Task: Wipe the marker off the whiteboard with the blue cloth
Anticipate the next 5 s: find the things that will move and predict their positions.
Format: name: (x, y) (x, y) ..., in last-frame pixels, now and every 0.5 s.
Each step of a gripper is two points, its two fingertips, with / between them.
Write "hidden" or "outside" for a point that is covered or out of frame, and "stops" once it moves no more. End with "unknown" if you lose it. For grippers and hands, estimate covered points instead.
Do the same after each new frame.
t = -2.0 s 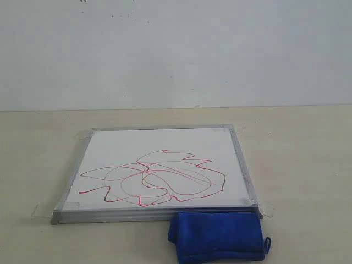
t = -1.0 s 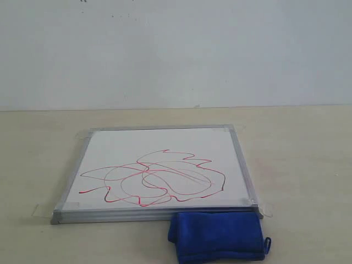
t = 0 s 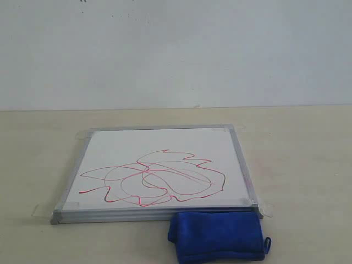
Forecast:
blue cloth: (218, 237) (218, 237) (218, 237) (218, 237) (218, 237) (218, 237) (218, 237) (218, 237) (218, 237) (217, 236) (216, 213)
robot's right gripper: outside outside (306, 191)/(307, 190) (254, 217)/(255, 216) (204, 260)/(219, 226) (190, 259)/(215, 226) (199, 249)/(223, 217) (199, 247)/(223, 215) (206, 249)/(231, 222) (212, 240)/(217, 235) (226, 224)/(231, 219)

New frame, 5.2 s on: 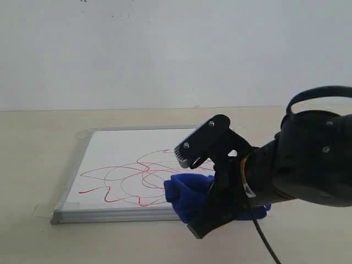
blue cloth: (216, 199) (171, 170) (130, 158) (100, 151) (108, 164) (105, 178) (109, 179) (109, 178) (82, 191) (79, 187) (80, 189)
robot's right gripper: (211, 197)/(216, 192) (157, 134)/(163, 130) (113, 139)/(118, 135) (95, 151)/(100, 149) (102, 162)/(107, 160) (104, 176)/(109, 173) (114, 172)/(119, 170) (112, 174)/(117, 172) (72, 195)/(77, 192) (72, 180)/(78, 178) (80, 199)/(85, 196)

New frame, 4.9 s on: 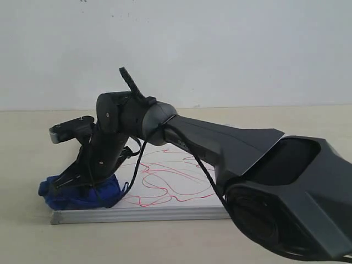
blue cloth: (81, 193) (76, 179) (88, 165) (94, 162) (75, 169) (84, 165) (79, 169) (78, 172) (87, 162) (100, 166) (110, 170)
robot's right gripper: (79, 196)/(84, 194) (72, 179)/(77, 176) (92, 161)/(97, 161) (90, 162)/(95, 161) (71, 166)/(76, 165) (85, 159)/(90, 158) (76, 174)/(80, 173) (73, 169)/(78, 169) (84, 164)/(89, 163) (130, 155)/(134, 154) (108, 173)/(112, 170)

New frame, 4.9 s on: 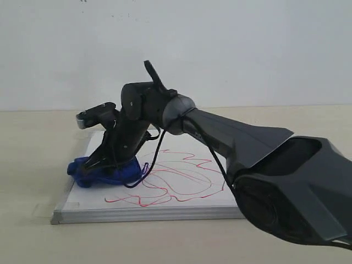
blue cloth: (106, 172) (140, 159) (132, 155) (152, 151) (159, 148) (155, 152) (129, 157) (149, 150) (170, 144) (186, 141) (182, 147)
robot's right gripper: (103, 175)/(107, 172) (137, 162)/(142, 160) (131, 156)/(135, 153) (156, 155)/(159, 151) (149, 154)/(152, 151) (165, 154)/(168, 151) (125, 161)/(128, 157) (182, 145)/(185, 141) (145, 152)/(148, 148) (198, 136)/(201, 133) (163, 158)/(166, 155)

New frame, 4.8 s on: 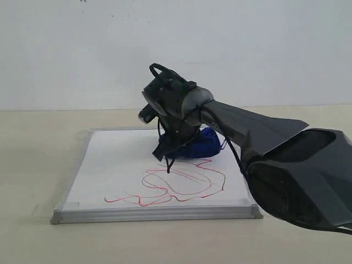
blue cloth: (191, 144) (168, 151) (185, 145) (170, 148) (178, 147) (203, 140) (162, 159) (206, 149) (174, 162) (178, 161) (211, 163)
robot's right gripper: (185, 150)/(188, 147) (155, 157)/(158, 154) (190, 141)/(193, 138) (155, 150)/(158, 147) (182, 149)/(186, 147) (188, 137)/(192, 135) (158, 162)/(162, 161) (198, 155)/(202, 153) (144, 174)/(148, 173) (185, 161)/(189, 159) (204, 168)/(208, 165)

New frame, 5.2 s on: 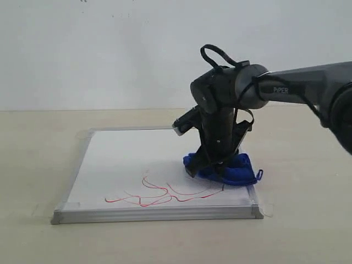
blue cloth: (221, 169) (228, 172) (206, 149) (230, 166) (194, 175) (157, 187) (223, 171) (143, 184) (131, 186) (172, 163) (142, 173)
robot's right gripper: (222, 179)/(225, 176) (223, 177)/(227, 174) (202, 150)/(206, 148) (226, 170)/(230, 167) (184, 181)/(188, 179) (154, 190)/(158, 187) (228, 177)/(232, 174) (129, 197)/(132, 193) (127, 191)/(131, 188) (178, 163)/(182, 161) (128, 183)/(131, 180)

